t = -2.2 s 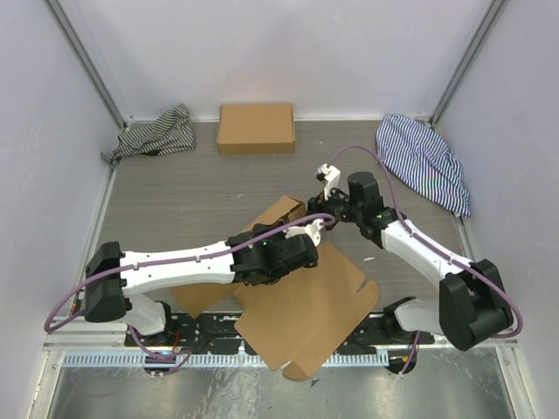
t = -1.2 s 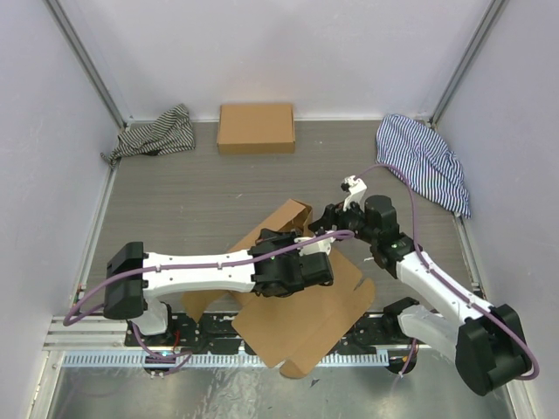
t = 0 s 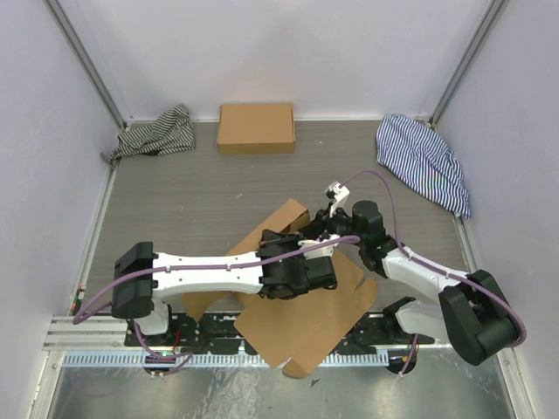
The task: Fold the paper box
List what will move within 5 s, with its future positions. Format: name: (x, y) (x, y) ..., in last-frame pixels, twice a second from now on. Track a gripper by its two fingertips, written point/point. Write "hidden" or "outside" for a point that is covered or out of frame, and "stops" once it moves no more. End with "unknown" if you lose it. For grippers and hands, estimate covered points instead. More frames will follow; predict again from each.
brown cardboard box blank with lid flap: (286, 289) (280, 285) (271, 285) (269, 285) (269, 286) (270, 287) (278, 290) (285, 293) stops
robot's left gripper: (267, 232)/(267, 232) (268, 230)/(275, 245) (228, 197)/(246, 206) (243, 192)/(249, 195) (240, 200)/(245, 203) (243, 203)/(247, 204) (248, 209)/(251, 210) (251, 211)/(254, 212) stops
robot's right gripper: (300, 229)/(306, 224) (304, 224)/(306, 223) (304, 226)/(305, 225) (298, 229)/(300, 227) (297, 229)/(298, 227) (289, 232)/(296, 226) (288, 222)/(291, 221) (293, 223)/(295, 222) (292, 229)/(298, 227) (292, 229)/(299, 227) (296, 232)/(298, 231)

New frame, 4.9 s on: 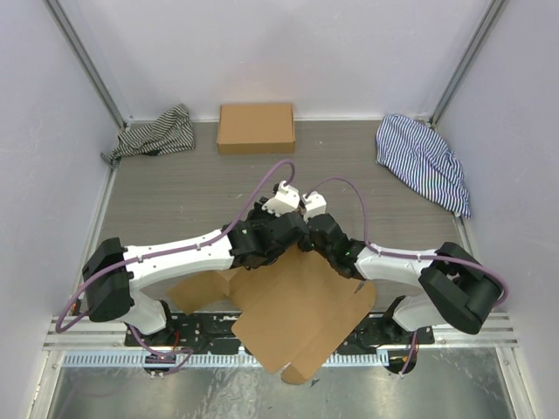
brown cardboard box blank with lid flap: (286, 294) (285, 269) (288, 243) (295, 242) (294, 245) (295, 247) (295, 250) (295, 251) (293, 251) (291, 250) (288, 251)
robot's left gripper: (252, 213)/(254, 214) (226, 198)/(249, 206) (159, 171)/(188, 165) (186, 192)/(202, 184) (205, 196)/(217, 194) (217, 208)/(227, 211) (236, 217)/(246, 220) (243, 209)/(254, 214) (249, 207)/(261, 211) (240, 207)/(252, 210) (241, 204)/(241, 204)
robot's right gripper: (295, 232)/(299, 230) (311, 229)/(312, 229) (343, 200)/(344, 200) (344, 207)/(345, 207) (340, 210)/(341, 210) (337, 211)/(337, 211) (334, 211)/(335, 211) (334, 211)/(335, 211) (337, 211)/(338, 211) (334, 213)/(335, 213) (334, 216)/(334, 216)

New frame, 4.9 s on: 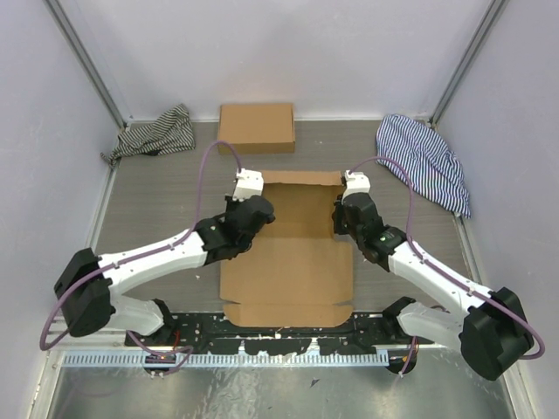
brown cardboard box blank with lid flap: (288, 251) (286, 254) (282, 250) (274, 248) (269, 256) (270, 253) (272, 250) (273, 248) (273, 248) (265, 250) (254, 221)
robot's left gripper: (241, 205)/(241, 205) (236, 209)/(236, 209) (222, 213)/(239, 214) (203, 208)/(224, 207) (201, 208)/(223, 208) (196, 214)/(218, 213) (196, 227)/(216, 225) (197, 230)/(216, 229) (197, 232)/(216, 231) (198, 233)/(217, 232) (203, 236)/(221, 235)
robot's right gripper: (334, 215)/(335, 215) (331, 218)/(331, 218) (330, 214)/(330, 214) (316, 210)/(319, 210) (313, 223)/(326, 225) (296, 163)/(310, 160) (283, 174)/(293, 168) (275, 177)/(287, 169) (272, 180)/(283, 172) (279, 188)/(286, 185) (313, 219)/(316, 219)

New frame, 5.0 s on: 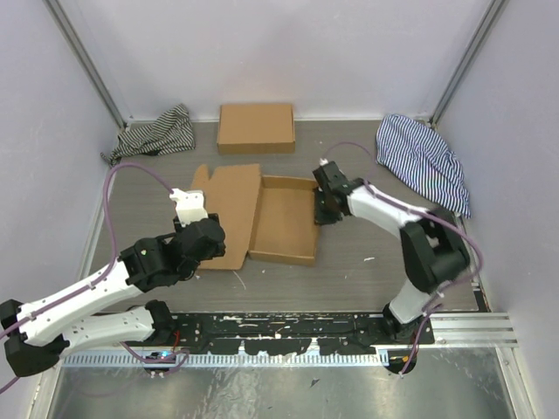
brown cardboard box blank with lid flap: (253, 217) (218, 250) (214, 251) (212, 251) (214, 249) (230, 224) (274, 227) stops
robot's left gripper: (204, 237)/(222, 235) (209, 238)/(226, 237) (205, 237)/(222, 235) (196, 239)/(213, 237) (197, 240)/(215, 238) (203, 236)/(223, 234) (198, 211)/(225, 202) (199, 217)/(221, 203) (207, 219)/(224, 206) (218, 208)/(232, 198) (221, 201)/(232, 194)
robot's right gripper: (316, 223)/(319, 223) (273, 254)/(283, 257) (268, 204)/(286, 196) (250, 219)/(259, 209) (253, 221)/(259, 215) (286, 229)/(288, 228) (320, 249)/(327, 248) (311, 197)/(340, 203) (322, 195)/(343, 204) (318, 198)/(327, 202) (317, 194)/(324, 196)

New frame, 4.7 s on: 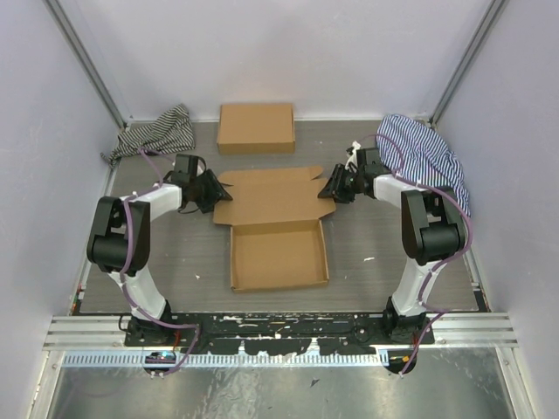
brown cardboard box blank with lid flap: (276, 226) (278, 228) (276, 235) (276, 239) (275, 242) (276, 241) (277, 239) (273, 228) (277, 220) (280, 213) (280, 209)
robot's left gripper: (221, 205)/(231, 197) (227, 194)/(240, 189) (230, 200)/(244, 198) (234, 202)/(248, 201) (234, 205)/(248, 205) (234, 203)/(236, 203) (228, 202)/(228, 202) (225, 193)/(225, 193) (226, 188)/(226, 188) (206, 175)/(227, 175) (208, 163)/(228, 165)
robot's right gripper: (319, 196)/(325, 199) (310, 193)/(317, 194) (305, 202)/(312, 202) (305, 205)/(311, 204) (305, 208)/(311, 207) (307, 208)/(313, 207) (310, 198)/(320, 198) (316, 192)/(325, 192) (319, 186)/(321, 186) (332, 171)/(333, 171) (334, 174)/(334, 173)

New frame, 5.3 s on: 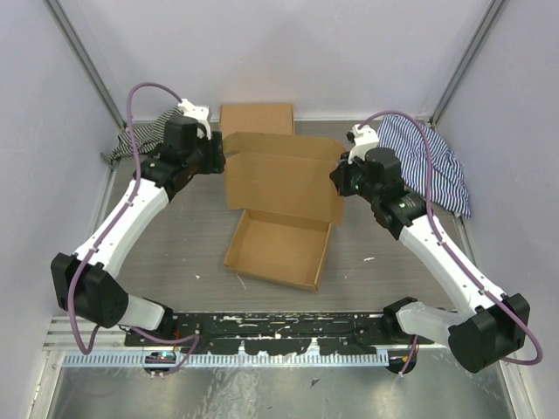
brown cardboard box blank with lid flap: (280, 207) (279, 208) (277, 208) (274, 208) (270, 206) (264, 204) (265, 200) (266, 198) (268, 203) (269, 209) (270, 220)
robot's left gripper: (206, 159)/(225, 160) (220, 164)/(236, 167) (217, 164)/(232, 167) (230, 159)/(232, 160) (227, 160)/(227, 160) (217, 164)/(217, 164) (222, 165)/(222, 165) (220, 159)/(220, 159) (224, 172)/(224, 172) (225, 184)/(225, 184) (223, 206)/(228, 206)
robot's right gripper: (332, 174)/(333, 174) (329, 176)/(330, 176) (326, 177)/(327, 177) (324, 179)/(325, 179) (318, 174)/(326, 172) (318, 185)/(322, 185) (321, 186)/(321, 186) (317, 176)/(318, 176) (319, 178)/(320, 178) (318, 187)/(318, 187) (313, 209)/(320, 209)

